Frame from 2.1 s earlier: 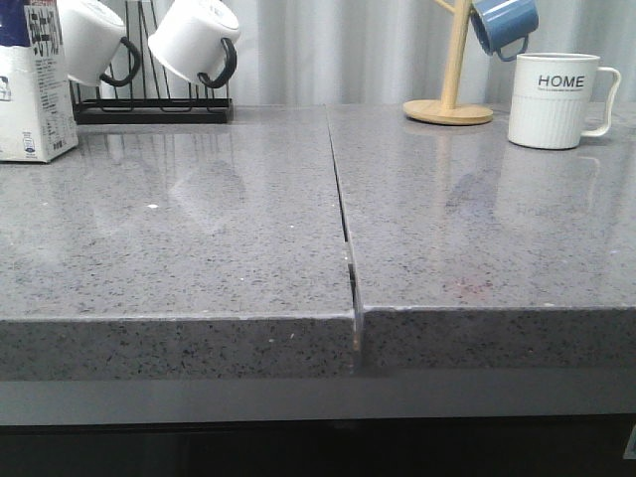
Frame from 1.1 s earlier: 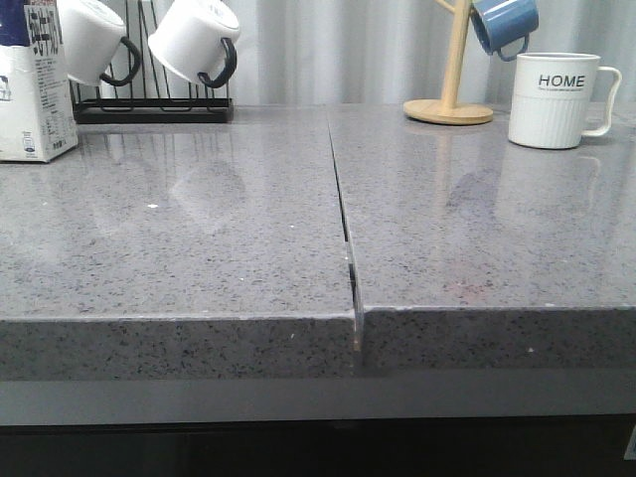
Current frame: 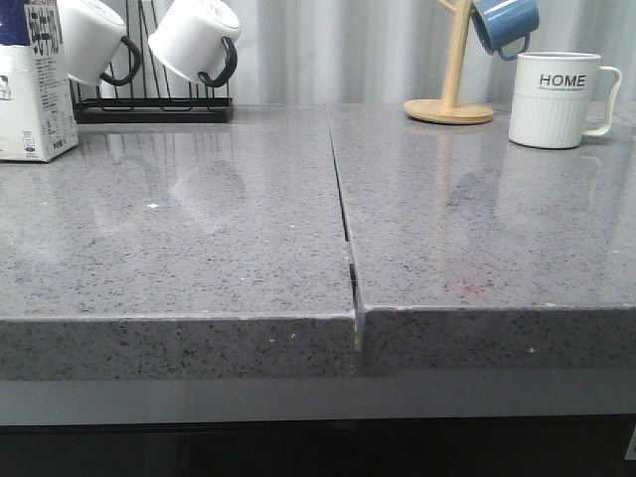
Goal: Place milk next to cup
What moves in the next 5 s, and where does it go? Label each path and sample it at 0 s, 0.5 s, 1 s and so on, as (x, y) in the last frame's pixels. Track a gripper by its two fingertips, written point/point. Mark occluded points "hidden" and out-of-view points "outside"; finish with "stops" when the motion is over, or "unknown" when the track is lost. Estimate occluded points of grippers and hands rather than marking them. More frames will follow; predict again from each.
white HOME mug: (556, 100) (556, 100) (557, 100) (564, 100) (522, 70) (459, 91) (397, 111) (335, 132) stops
robot's right gripper: outside outside (629, 92)/outside (628, 96)/outside (587, 76)/(591, 76) (470, 46)/(473, 46) (382, 109)/(385, 109) (374, 132)/(399, 131) (451, 107)/(472, 108) outside outside

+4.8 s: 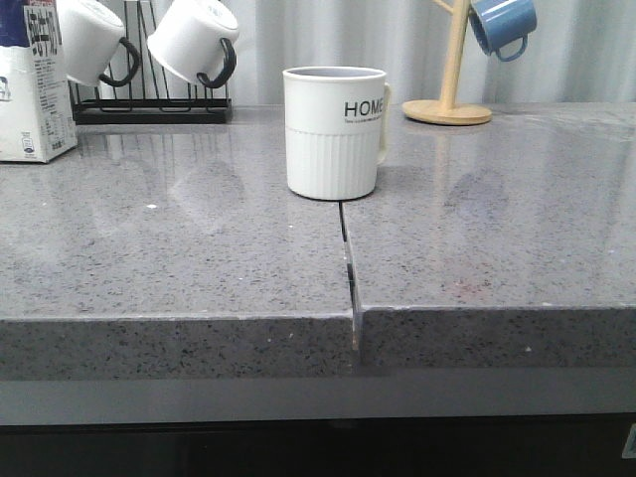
blue and white milk carton: (22, 74) (22, 74) (22, 74) (22, 74) (22, 74) (22, 74) (22, 74) (22, 74) (19, 68) (31, 65) (97, 74)
robot's left gripper: outside outside outside outside outside outside outside/(25, 65) outside/(45, 52) (5, 52)/(64, 52) outside/(46, 20) outside

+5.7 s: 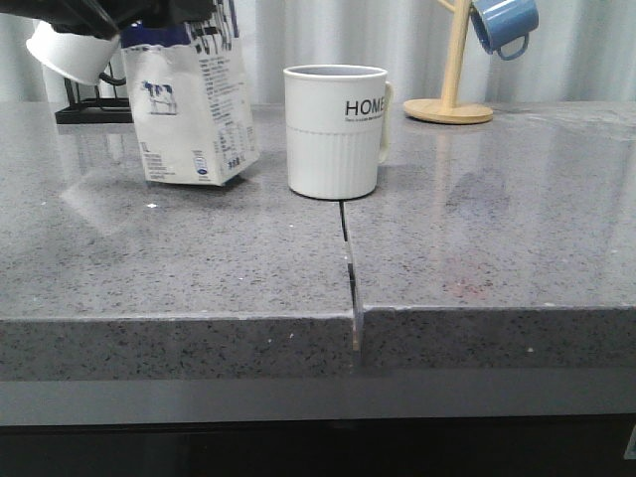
blue and white milk carton: (188, 86) (197, 87) (203, 88) stops
robot's left gripper: (193, 52)/(237, 45) (193, 60)/(257, 47) (158, 33)/(224, 21) outside outside outside outside outside stops

